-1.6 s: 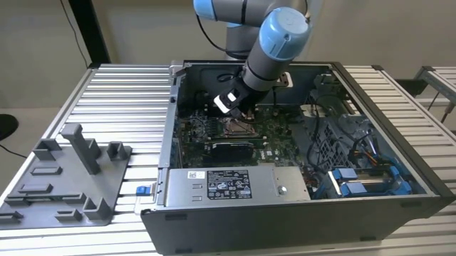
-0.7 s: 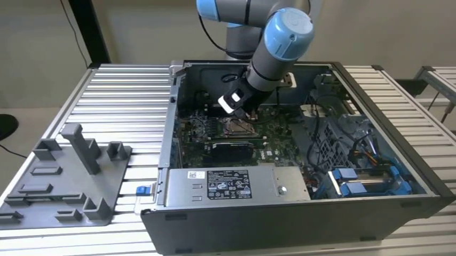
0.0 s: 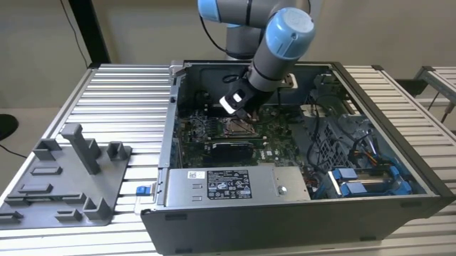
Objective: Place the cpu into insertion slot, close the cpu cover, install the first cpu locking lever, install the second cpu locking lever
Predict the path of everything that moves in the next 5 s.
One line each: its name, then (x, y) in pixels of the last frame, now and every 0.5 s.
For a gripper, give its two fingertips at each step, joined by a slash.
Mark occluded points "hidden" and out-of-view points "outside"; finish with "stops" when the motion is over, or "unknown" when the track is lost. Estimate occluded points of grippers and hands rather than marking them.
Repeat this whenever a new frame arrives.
gripper: (239, 117)/(239, 117) (240, 118)/(240, 118) (239, 115)/(239, 115) (236, 114)/(236, 114) (228, 114)/(228, 114) (221, 112)/(221, 112) stops

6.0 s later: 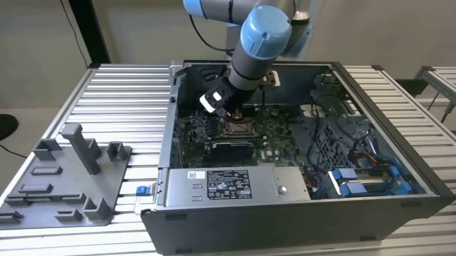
gripper: (225, 113)/(225, 113) (227, 113)/(227, 113) (228, 114)/(228, 114) (229, 114)/(229, 114) (231, 114)/(231, 114) (233, 114)/(233, 114) (235, 115)/(235, 115) stops

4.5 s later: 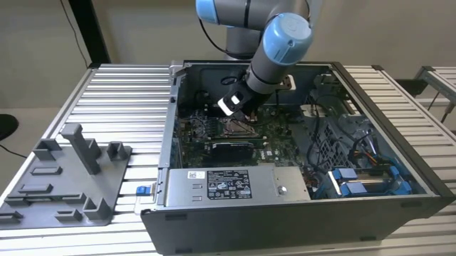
gripper: (238, 116)/(238, 116) (238, 115)/(238, 115) (238, 115)/(238, 115) (238, 111)/(238, 111) (236, 108)/(236, 108) (232, 106)/(232, 106) (226, 104)/(226, 104) (222, 105)/(222, 105) (222, 107)/(222, 107) (223, 111)/(223, 111) (223, 111)/(223, 111)

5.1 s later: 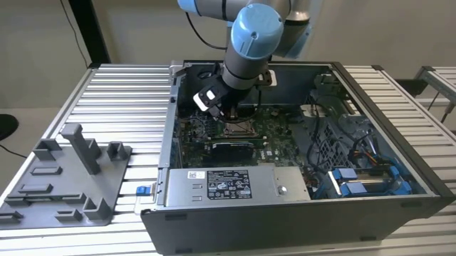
gripper: (223, 112)/(223, 112) (223, 113)/(223, 113) (223, 113)/(223, 113) (224, 113)/(224, 113) (225, 113)/(225, 113) (226, 114)/(226, 114) (227, 114)/(227, 114) (228, 115)/(228, 115) (229, 115)/(229, 115) stops

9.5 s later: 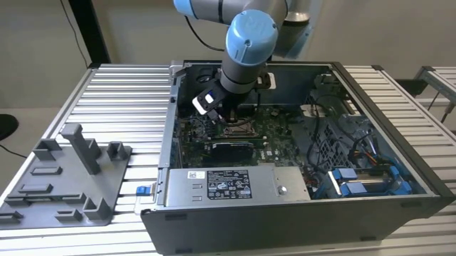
gripper: (225, 113)/(225, 113) (225, 113)/(225, 113) (228, 114)/(228, 114) (231, 114)/(231, 114) (234, 115)/(234, 115) (237, 116)/(237, 116) (238, 117)/(238, 117) (236, 113)/(236, 113) (231, 111)/(231, 111) (224, 110)/(224, 110) (222, 110)/(222, 110)

